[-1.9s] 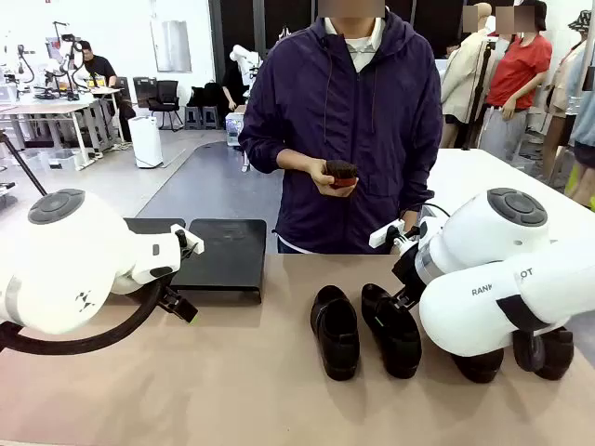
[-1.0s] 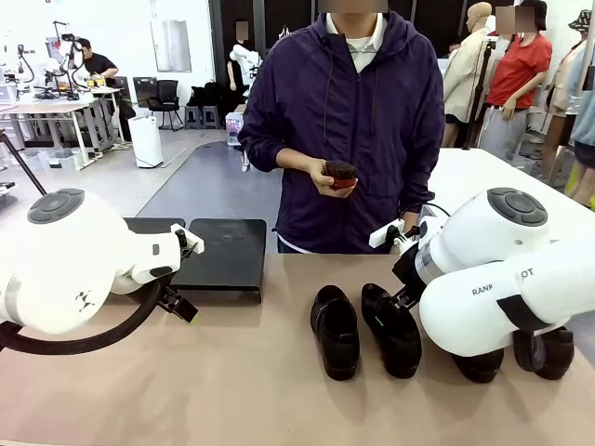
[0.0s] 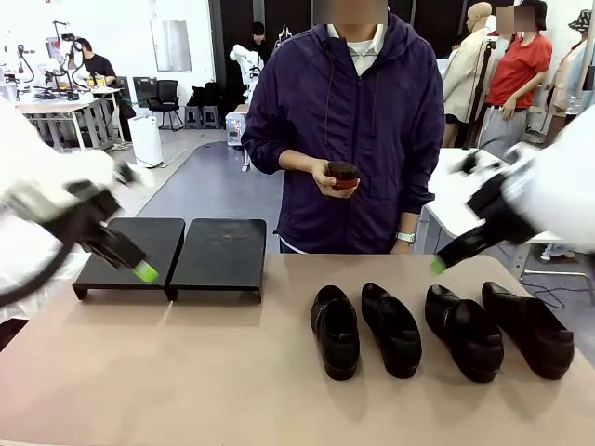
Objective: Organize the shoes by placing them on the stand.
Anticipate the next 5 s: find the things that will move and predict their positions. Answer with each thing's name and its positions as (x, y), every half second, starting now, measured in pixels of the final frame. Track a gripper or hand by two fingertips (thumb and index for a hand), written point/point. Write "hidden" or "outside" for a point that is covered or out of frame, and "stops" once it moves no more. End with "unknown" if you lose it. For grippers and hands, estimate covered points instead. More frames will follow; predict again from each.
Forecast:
black leather shoe: (336, 332) (336, 332) (336, 332) (335, 314) (333, 270) (332, 225) (332, 197) (334, 191) (336, 185) (342, 187) (346, 188)
red-brown shoe brush: (342, 176) (337, 177) (330, 179) (320, 179) (311, 177) (302, 174) (297, 170) (299, 162) (300, 154) (320, 158) (329, 158)
hand on the left: (334, 181)/(359, 182) (328, 184)/(353, 184) (320, 186)/(345, 186) (309, 186)/(334, 186) (300, 183)/(325, 183) (292, 180)/(316, 180) (287, 174)/(311, 175) (290, 163)/(313, 170) (293, 151)/(314, 164) (319, 153)/(339, 154) (332, 153)/(350, 148)
hand on the right: (389, 260)/(393, 273) (379, 248)/(382, 259) (368, 247)/(369, 264) (357, 247)/(360, 275) (351, 222)/(356, 253) (345, 198)/(351, 231) (343, 181)/(350, 216) (346, 175)/(352, 210) (349, 169)/(355, 204) (356, 171)/(362, 207) (361, 172)/(366, 208)
robot's left gripper: (156, 283)/(130, 269) (33, 211)/(11, 208) (24, 208)/(1, 208) stops
robot's right gripper: (459, 258)/(427, 272) outside/(576, 213) outside/(593, 210) outside/(592, 210) outside/(592, 210) outside/(565, 218) (538, 244)/(501, 256) (525, 278)/(486, 288) (523, 294)/(484, 303) (509, 323)/(469, 328) (504, 329)/(465, 333)

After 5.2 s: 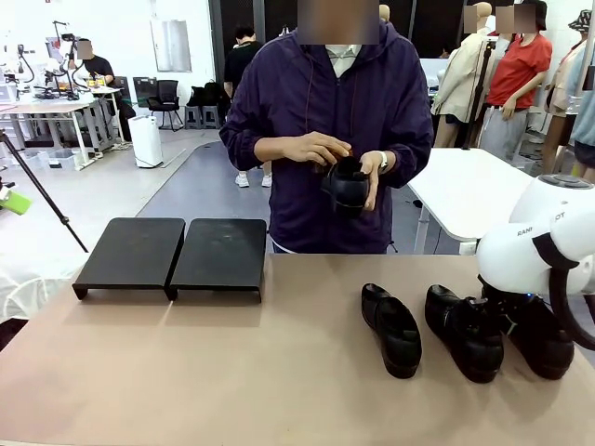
black leather shoe: (347, 188) (347, 185) (343, 183) (340, 181) (340, 183) (338, 207) (330, 288) (332, 325) (332, 329) stops
black leather shoe: (466, 334) (466, 334) (469, 328) (501, 291) (549, 244) (529, 253) (496, 255) (588, 249) (566, 247) (544, 245) (398, 254)
red-brown shoe brush: (330, 157) (324, 154) (305, 143) (304, 148) (307, 148) (309, 150) (302, 155) (298, 158) (303, 154) (308, 150) (305, 147)
hand on the left: (333, 152)/(351, 148) (325, 151)/(344, 149) (295, 146)/(319, 153) (295, 151)/(319, 156) (298, 150)/(322, 155) (299, 151)/(323, 157) (291, 156)/(316, 163) (288, 161)/(312, 164) (293, 157)/(317, 161) (298, 153)/(322, 159) (296, 149)/(320, 154)
hand on the right: (363, 172)/(367, 208) (363, 170)/(368, 205) (359, 168)/(364, 203) (355, 166)/(360, 201) (355, 168)/(359, 204) (354, 193)/(358, 230) (347, 280)/(357, 316) (347, 314)/(359, 348) (348, 269)/(358, 292) (349, 224)/(357, 237) outside
robot's right gripper: (502, 333)/(469, 336) (492, 339)/(479, 340) (487, 339)/(485, 339) (527, 290)/(525, 290) outside/(593, 242) (567, 251)/(565, 251) (516, 254)/(513, 254) outside outside outside (427, 249)/(424, 248)

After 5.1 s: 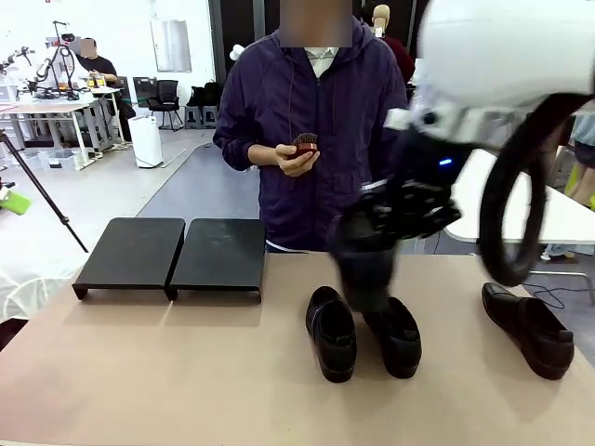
black leather shoe: (363, 256) (273, 318) (278, 325) (265, 354) (253, 382) stops
red-brown shoe brush: (304, 146) (303, 147) (305, 148) (306, 149) (308, 151) (315, 151) (332, 149) stops
hand on the left: (296, 149)/(319, 153) (294, 151)/(317, 154) (297, 151)/(320, 155) (299, 152)/(321, 157) (300, 154)/(323, 158) (307, 153)/(330, 158) (324, 151)/(347, 157) stops
hand on the right: outside (366, 259)/(372, 272) (371, 258)/(377, 271) (372, 259)/(377, 272) (374, 260)/(378, 273) (378, 261)/(383, 274) (386, 260)/(391, 273) outside (385, 260)/(390, 273) (384, 260)/(390, 273) (380, 256)/(386, 269)
robot's right gripper: (393, 254)/(390, 254) (299, 315)/(297, 314) (303, 325)/(300, 325) (285, 388)/(282, 388) (272, 391)/(269, 391) (268, 394)/(262, 392) (277, 382)/(246, 374) (349, 329)/(292, 316) (589, 287)/(541, 260) outside/(583, 205) outside/(585, 219)

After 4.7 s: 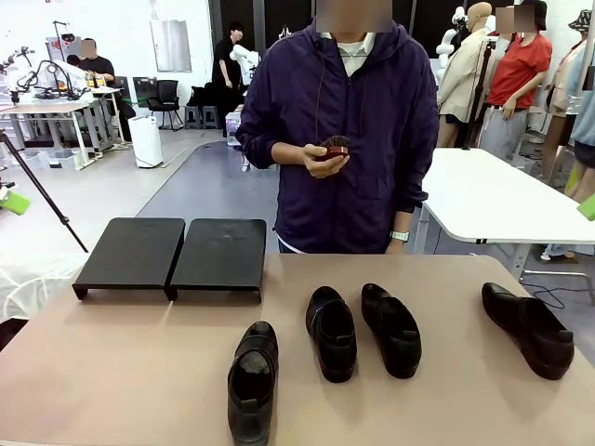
black leather shoe: (393, 331) (393, 331) (393, 331) (393, 331) (393, 331) (393, 331) (392, 287) (390, 231) (366, 194) (355, 178) (354, 176)
red-brown shoe brush: (334, 149) (334, 150) (332, 151) (328, 154) (321, 159) (321, 164) (322, 161) (323, 155) (316, 152) (313, 150) (312, 148)
hand on the left: (326, 151)/(349, 157) (325, 151)/(349, 158) (324, 152)/(347, 159) (320, 155)/(343, 162) (312, 162)/(336, 169) (312, 167)/(336, 173) (313, 164)/(337, 169) (314, 159)/(337, 164) (308, 155)/(331, 159) (305, 152)/(328, 156) (305, 150)/(327, 155)
hand on the right: (384, 260)/(390, 273) (377, 254)/(384, 267) (359, 229)/(357, 240) (371, 232)/(378, 256) (400, 303)/(422, 332) (409, 327)/(426, 358) (407, 281)/(421, 313) (405, 220)/(417, 253) (376, 176)/(386, 214) (364, 158)/(373, 197) (363, 156)/(372, 195)
robot's left gripper: (25, 209)/(1, 208) (25, 209)/(1, 208) (30, 211)/(6, 210) (215, 274)/(166, 281) (249, 277)/(197, 286) (289, 297)/(237, 315) (292, 295)/(240, 315) (237, 274)/(183, 294) (268, 300)/(213, 319) (291, 363)/(234, 377) (300, 408)/(245, 420)

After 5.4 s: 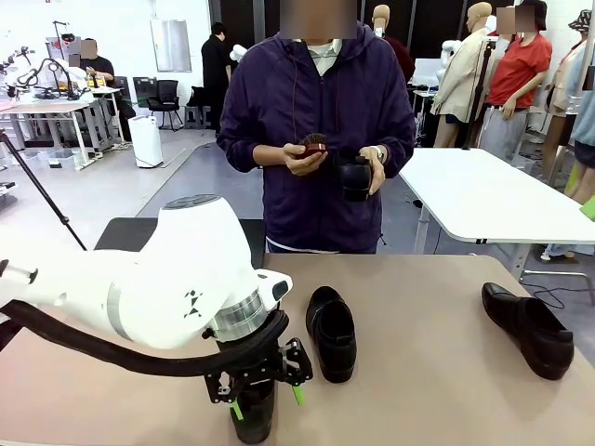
black leather shoe: (353, 175) (358, 176) (363, 178) (367, 179) (369, 179) (369, 178) stops
black leather shoe: (254, 382) (254, 382) (254, 382) (254, 382) (254, 382) (254, 382) (258, 377) (234, 358) (159, 308) (176, 324) (190, 271)
red-brown shoe brush: (311, 147) (317, 146) (335, 142) (345, 143) (345, 145) (344, 144) (346, 142) stops
hand on the left: (304, 149)/(326, 153) (309, 148)/(332, 154) (329, 135)/(345, 144) (346, 134)/(361, 138) (348, 138)/(366, 138) (348, 138)/(365, 138) (349, 135)/(367, 134) stops
hand on the right: (362, 154)/(371, 193) (368, 156)/(375, 195) (373, 158)/(379, 198) (378, 160)/(383, 201) (381, 160)/(386, 201) (381, 159)/(387, 201) (381, 156)/(385, 197) stops
robot's left gripper: (300, 399)/(246, 411) (301, 381)/(249, 392) (297, 370)/(247, 377) (295, 384)/(246, 388) (293, 389)/(263, 392) (277, 394)/(273, 395) (276, 390)/(274, 390) (253, 366)/(250, 366) (173, 314)/(170, 314) (192, 335)/(189, 334) (192, 269)/(190, 269)

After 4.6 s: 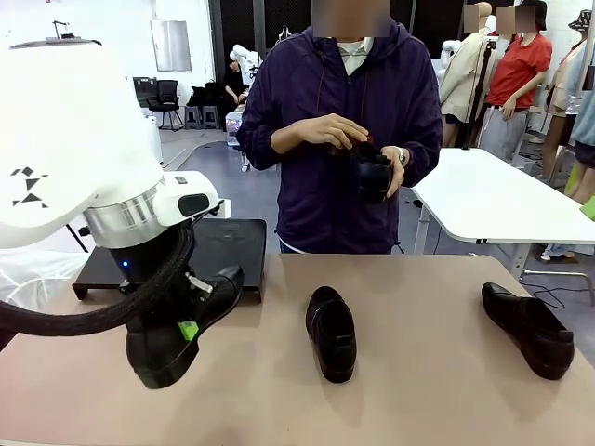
black leather shoe: (179, 327) (193, 257) (203, 239) (179, 237) (188, 238) (194, 244) (193, 249) stops
robot's left gripper: (191, 333)/(189, 332) (197, 258)/(195, 258) (207, 246)/(205, 245) (187, 249)/(185, 248) (198, 246)/(196, 246) (202, 251)/(201, 250) (209, 249)/(196, 246) (216, 238)/(185, 232) (203, 215)/(163, 205) (80, 202)/(41, 197) (28, 229)/outside

